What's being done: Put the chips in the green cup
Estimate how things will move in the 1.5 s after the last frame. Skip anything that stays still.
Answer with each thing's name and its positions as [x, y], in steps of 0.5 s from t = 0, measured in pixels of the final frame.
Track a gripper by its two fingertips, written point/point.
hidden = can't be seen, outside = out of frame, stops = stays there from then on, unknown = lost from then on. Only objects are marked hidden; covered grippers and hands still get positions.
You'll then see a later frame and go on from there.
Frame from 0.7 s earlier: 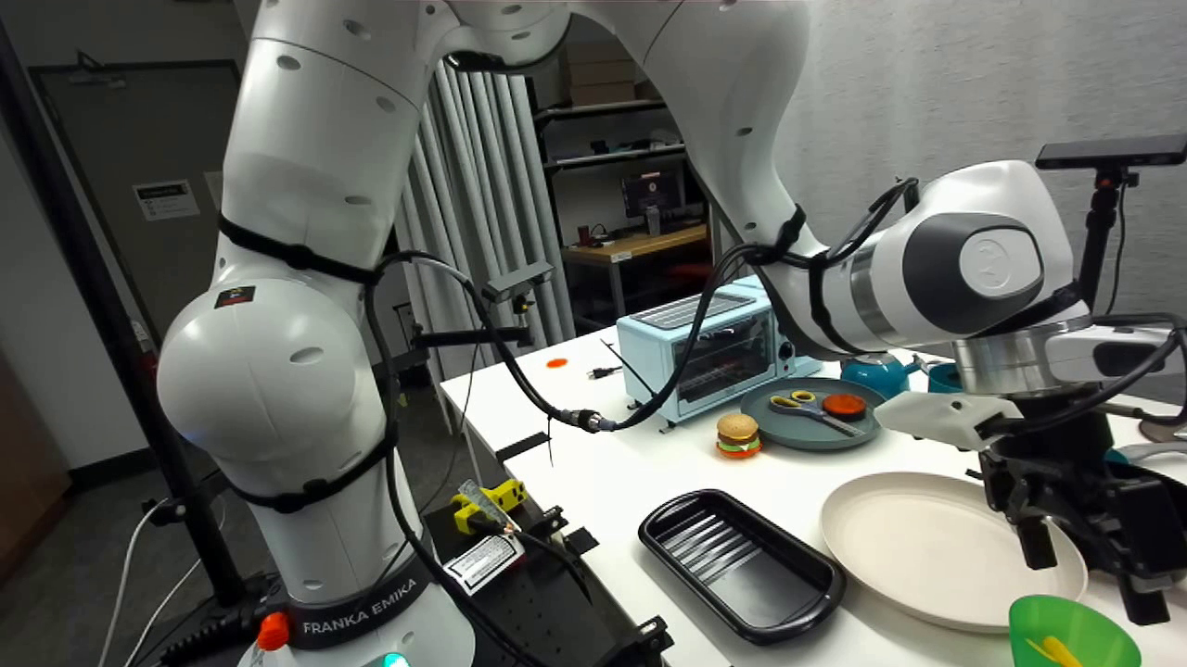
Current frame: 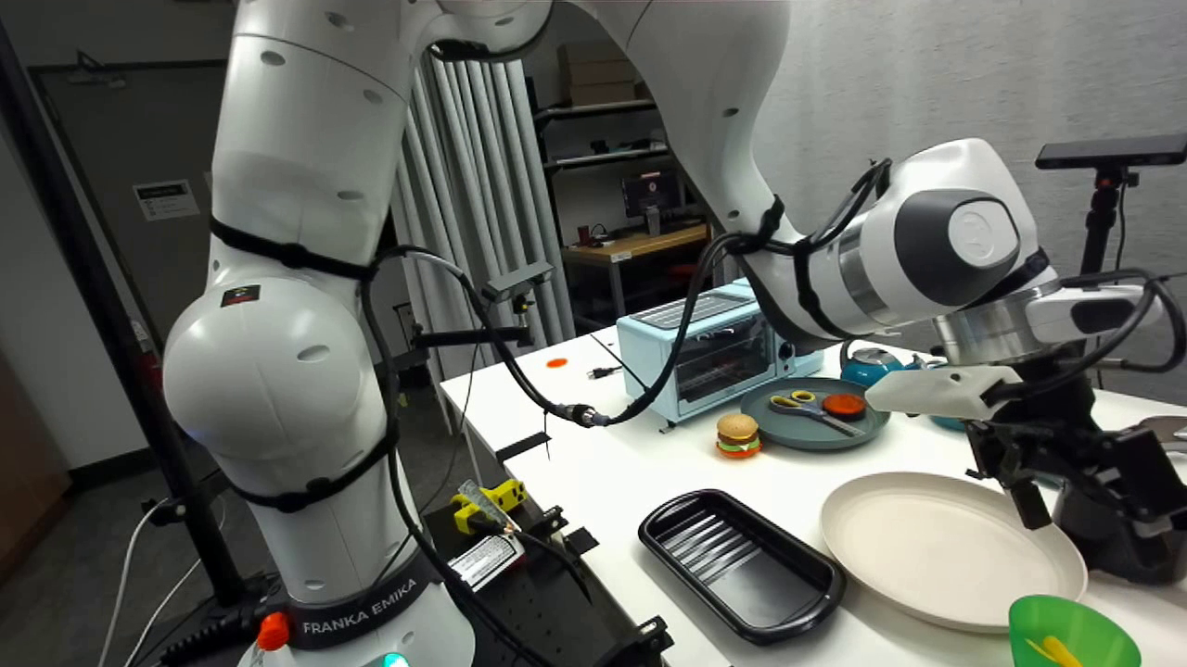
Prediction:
gripper: [1150, 562]/[1043, 528] [1122, 463]/[1015, 453] [1114, 443]/[1007, 438] [1114, 443]/[1007, 438]

